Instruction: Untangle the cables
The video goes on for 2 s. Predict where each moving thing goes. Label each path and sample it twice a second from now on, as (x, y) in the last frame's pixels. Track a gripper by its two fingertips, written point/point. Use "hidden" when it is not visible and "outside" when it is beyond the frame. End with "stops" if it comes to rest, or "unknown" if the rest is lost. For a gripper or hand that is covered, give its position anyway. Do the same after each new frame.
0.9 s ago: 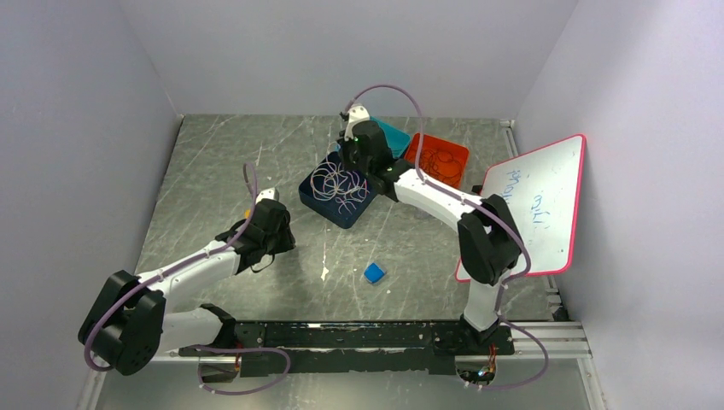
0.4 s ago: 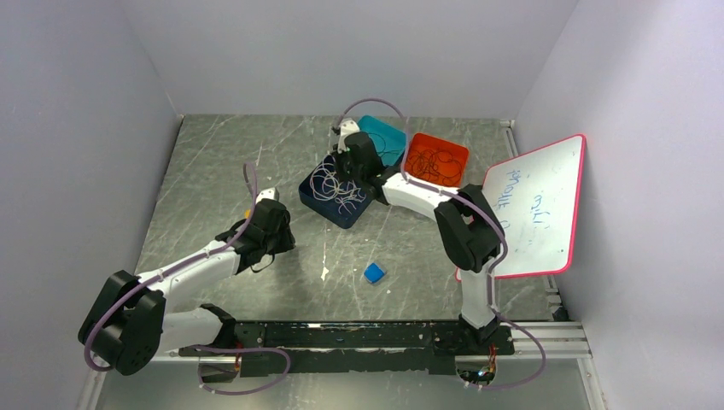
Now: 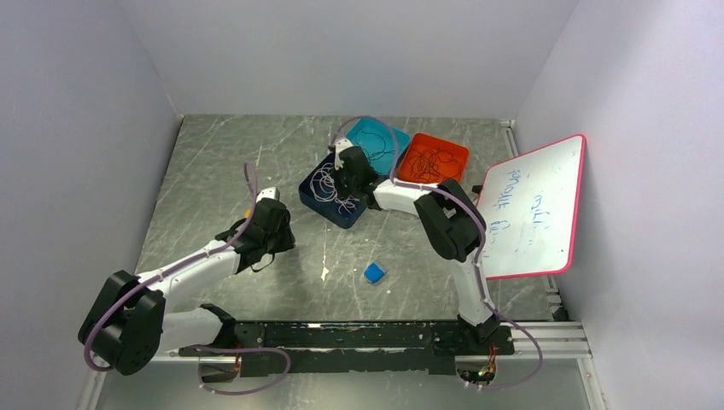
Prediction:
robot's left gripper: (285, 240)/(294, 239) (284, 240)/(294, 238) (279, 235)/(290, 232) (273, 216)/(284, 212) (244, 202)/(275, 191)
robot's right gripper: (336, 185)/(336, 185) (338, 186)/(339, 185) (335, 168)/(347, 163) (350, 172)/(369, 165) (399, 181)/(433, 178)

